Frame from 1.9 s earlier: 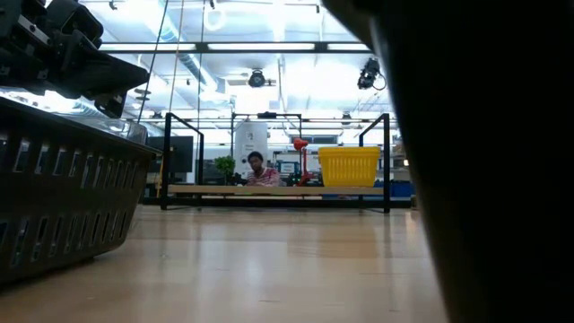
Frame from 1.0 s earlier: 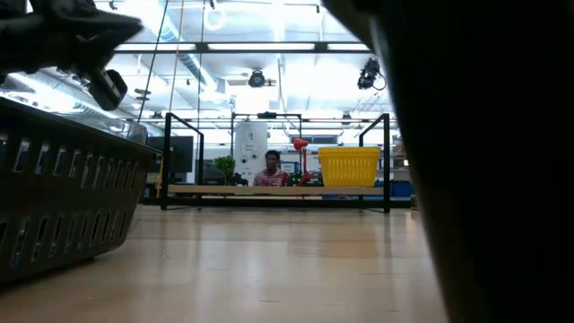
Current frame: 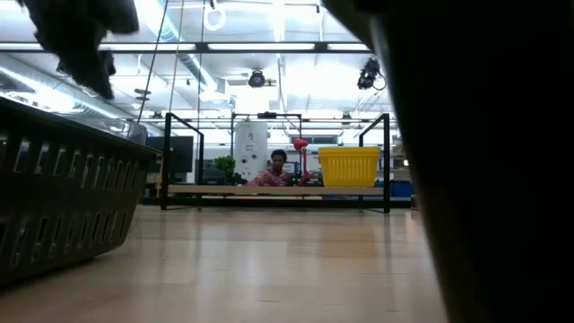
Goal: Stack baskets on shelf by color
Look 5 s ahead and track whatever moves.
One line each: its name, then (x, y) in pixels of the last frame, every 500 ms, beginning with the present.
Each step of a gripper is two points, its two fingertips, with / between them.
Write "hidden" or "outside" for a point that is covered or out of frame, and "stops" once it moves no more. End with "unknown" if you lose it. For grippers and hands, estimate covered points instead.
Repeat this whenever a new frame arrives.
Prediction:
clear gray plastic bin: (94, 168) (94, 168) (110, 151) (183, 136) (250, 123) (203, 154) (172, 178) (179, 180) stops
robot's left gripper: (114, 102)/(110, 96) (105, 153)/(97, 150) (136, 182)/(133, 182) (198, 182)/(198, 182) (249, 154)/(250, 153) (233, 129)/(233, 128) (209, 158)/(206, 161) (219, 147)/(217, 153) (197, 122)/(186, 117) (184, 126)/(164, 116) (169, 173)/(149, 174)

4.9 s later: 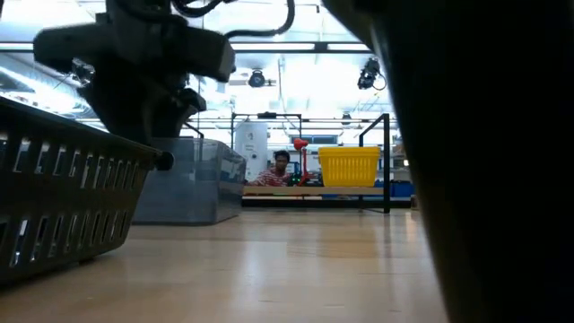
clear gray plastic bin: (179, 180) (179, 180) (181, 181) (182, 181) (188, 179) (217, 152) (287, 80) (332, 53) (322, 79) (304, 95) (277, 103)
dark gray translucent bin: hidden hidden hidden (448, 170) (395, 170) (395, 170) (395, 170) (380, 170) (343, 170) (311, 170) (285, 170)
robot's left gripper: (167, 171)/(146, 171) (157, 171)/(142, 173) (151, 167)/(136, 169) (168, 167)/(156, 169) (190, 168)/(181, 170) (213, 141)/(213, 141) (290, 51)/(289, 51) outside (348, 59)/(347, 59) (292, 83)/(291, 82) (275, 81)/(275, 81)
robot's right gripper: outside (450, 107)/(450, 107) (459, 173)/(459, 173) (377, 159)/(377, 159) (358, 83)/(358, 83) outside outside outside stops

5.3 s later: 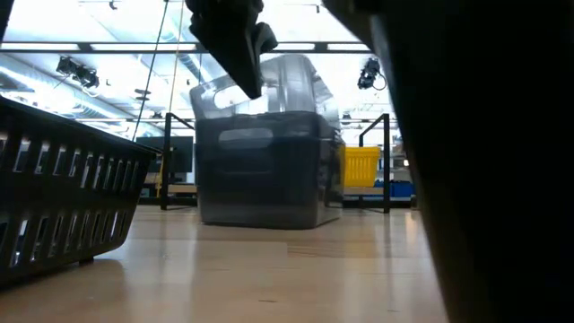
clear gray plastic bin: (265, 117) (265, 131) (266, 145) (268, 135) (264, 88) (254, 87) (255, 113) (265, 128) (274, 144) (278, 149) (278, 149)
dark gray translucent bin: (268, 170) (268, 170) (267, 170) (268, 157) (264, 111) (254, 105) (257, 124) (267, 137) (275, 151) (279, 156) (279, 156)
robot's left gripper: (256, 96)/(255, 95) (265, 95)/(246, 86) (262, 160)/(242, 162) (255, 170)/(253, 171) (267, 82)/(266, 81) (252, 92)/(252, 92) (260, 128)/(260, 128) (274, 134)/(274, 134) (281, 149)/(281, 149) (285, 149)/(285, 150) (285, 113)/(284, 113)

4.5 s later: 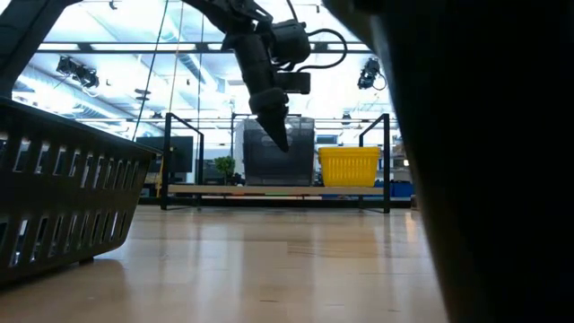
black slotted basket: (484, 157) (484, 157) (484, 157) (484, 157) (484, 157) (459, 159) (433, 160) (403, 153) (354, 110) (306, 67) (193, 36)
robot's left gripper: (285, 149)/(285, 150) (285, 113)/(284, 113) (237, 49)/(227, 29) outside (350, 44)/outside (482, 43)/outside (531, 120)/outside (468, 192)/(481, 190) (446, 148)/(446, 147) (324, 56)/(323, 54) (191, 5)/(190, 3)

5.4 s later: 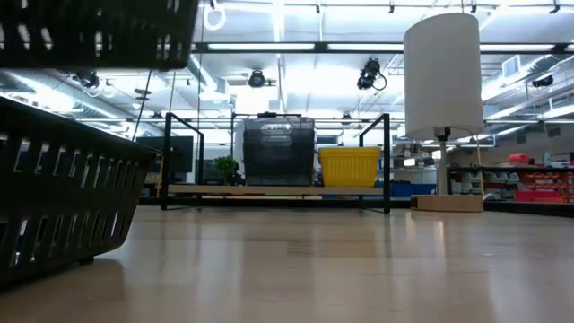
black slotted basket: (63, 188) (63, 188) (57, 191) (56, 190) (56, 190) (56, 190) (56, 190) (56, 190) (60, 173) (69, 160) (79, 190)
black slotted basket: (90, 13) (67, 81) (61, 145) (56, 172) (56, 172) (56, 172) (56, 172) (56, 172) (60, 155) (69, 140) (79, 170)
black slotted basket: hidden hidden hidden hidden hidden hidden hidden hidden (37, 32) (54, 82) (76, 153)
robot's left gripper: outside (42, 40)/(33, 34) (58, 77)/(8, 51) outside outside outside outside outside (43, 51)/(43, 50) (62, 86)/(52, 78) (111, 83)/(62, 50)

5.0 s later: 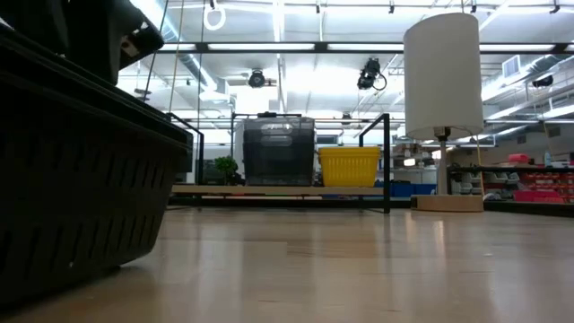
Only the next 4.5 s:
black slotted basket: (79, 190) (70, 187) (74, 193) (74, 194) (70, 196) stops
black slotted basket: (79, 170) (70, 169) (74, 174) (74, 174) (70, 176) stops
black slotted basket: (76, 153) (70, 153) (79, 108) (81, 105) (70, 155) stops
robot's left gripper: (111, 83)/(62, 50) (68, 95)/(59, 89) (100, 57)/(97, 54) (85, 65)/(78, 59) (109, 101)/(44, 58) outside outside stops

